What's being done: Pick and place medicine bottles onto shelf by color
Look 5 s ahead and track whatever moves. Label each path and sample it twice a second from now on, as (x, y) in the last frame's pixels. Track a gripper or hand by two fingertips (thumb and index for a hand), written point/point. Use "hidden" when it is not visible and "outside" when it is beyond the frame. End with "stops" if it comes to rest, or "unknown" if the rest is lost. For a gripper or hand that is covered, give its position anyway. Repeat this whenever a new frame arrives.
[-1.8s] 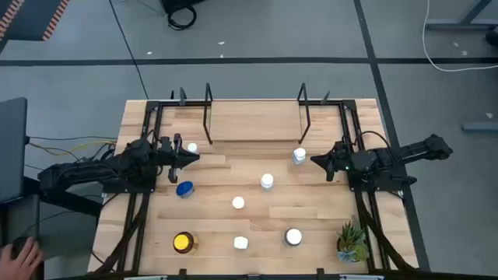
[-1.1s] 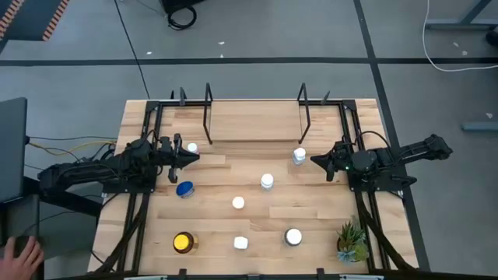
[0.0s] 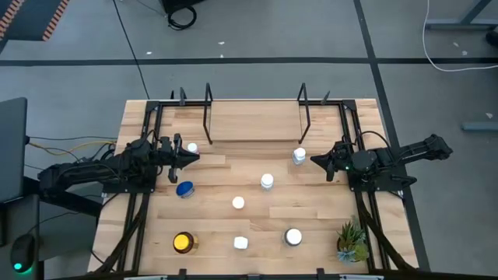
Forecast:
robot's left gripper: (200, 156)/(200, 158) (200, 156)/(200, 158) (200, 156)/(200, 157) (195, 142)/(195, 144) (199, 119)/(199, 120) (196, 109)/(196, 111) (197, 113)/(197, 114) (198, 112)/(198, 113) (204, 116)/(205, 120) (188, 131)/(193, 141) (182, 139)/(188, 149)
robot's right gripper: (311, 158)/(311, 158) (311, 158)/(311, 158) (311, 158)/(311, 158) (311, 158)/(311, 158) (311, 146)/(311, 146) (308, 138)/(308, 138) (290, 140)/(291, 139) (282, 130)/(283, 130) (288, 138)/(289, 137) (296, 147)/(302, 141) (301, 151)/(309, 142)

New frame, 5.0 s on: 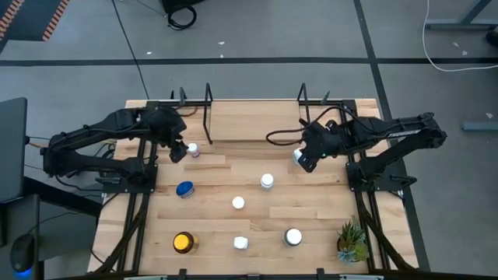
robot's left gripper: (182, 139)/(188, 149) (181, 136)/(189, 150) (181, 133)/(189, 147) (185, 131)/(193, 145) (184, 131)/(192, 145) (183, 132)/(193, 145) (183, 134)/(194, 145) (186, 139)/(196, 152) (183, 142)/(192, 156) (193, 137)/(200, 151) (193, 140)/(200, 154)

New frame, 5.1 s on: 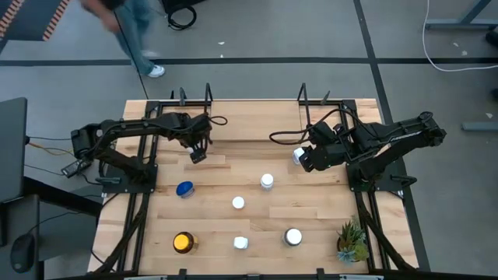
purple bottle with white cap: (193, 150) hidden hidden hidden (217, 152) (228, 131) (235, 113) (231, 107) (228, 105) (225, 104) (223, 103)
human hand on the left: outside outside outside outside outside outside outside (204, 268)/(203, 248) (202, 266)/(201, 246) (199, 263)/(198, 242) (197, 261)/(197, 240)
robot's left gripper: (192, 141)/(199, 155) (189, 144)/(196, 158) (190, 146)/(196, 156) (187, 158)/(190, 164) (207, 149)/(210, 157) (229, 122)/(231, 130) (225, 104)/(227, 111) (227, 100)/(227, 107) (222, 99)/(222, 106) stops

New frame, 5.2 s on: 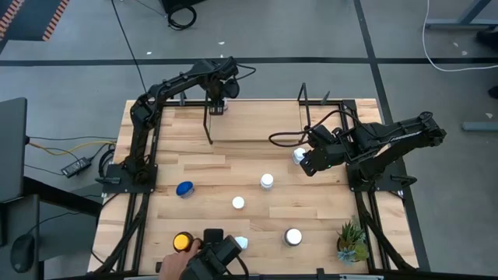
human hand on the left: (198, 261)/(198, 240) (199, 255)/(197, 240) (201, 255)/(195, 244) (204, 265)/(193, 251) outside outside outside outside outside outside outside
robot's left gripper: (219, 99)/(219, 106) (219, 97)/(219, 107) (220, 90)/(221, 102) (220, 98)/(223, 111) (226, 112)/(232, 124) (203, 149)/(208, 160) (182, 163)/(189, 177) (172, 167)/(177, 183) (175, 165)/(180, 181) stops
robot's right gripper: (304, 155)/(313, 147) (304, 155)/(313, 147) (304, 155)/(313, 148) (304, 156)/(312, 147) (305, 162)/(312, 153) (305, 162)/(312, 153) (301, 161)/(309, 152) (293, 177)/(299, 168) stops

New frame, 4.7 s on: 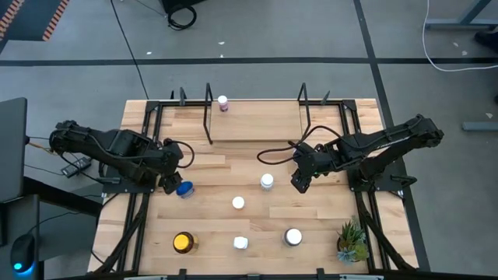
robot's left gripper: (175, 166)/(182, 179) (174, 166)/(183, 178) (174, 166)/(182, 179) (176, 175)/(182, 189) (173, 182)/(180, 195) (178, 184)/(185, 197) (183, 181)/(187, 195) (184, 180)/(187, 194) stops
robot's right gripper: (293, 177)/(300, 168) (293, 177)/(300, 168) (293, 177)/(300, 168) (292, 176)/(299, 169) (289, 173)/(298, 168) (289, 173)/(298, 168) (289, 173)/(298, 168) (289, 166)/(297, 161) (292, 160)/(301, 155) (302, 163)/(312, 158) (297, 154)/(311, 150)

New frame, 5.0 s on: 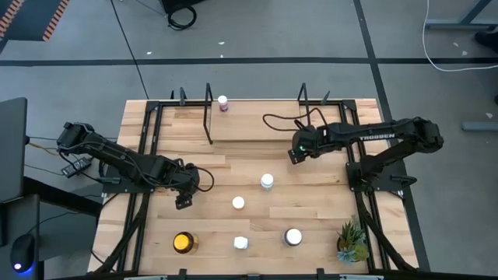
light blue bottle with white cap: hidden hidden (299, 156) (299, 156) (299, 156) (296, 156) (283, 154) (263, 150) (246, 145) hidden (289, 107)
robot's right gripper: (297, 154)/(311, 150) (297, 157)/(311, 154) (292, 154)/(305, 151) (294, 155)/(307, 152) (297, 155)/(306, 152) (294, 159)/(302, 157) (282, 160)/(289, 156) (264, 153)/(271, 148) (242, 141)/(248, 135) (259, 125)/(265, 119) (282, 106)/(290, 103)

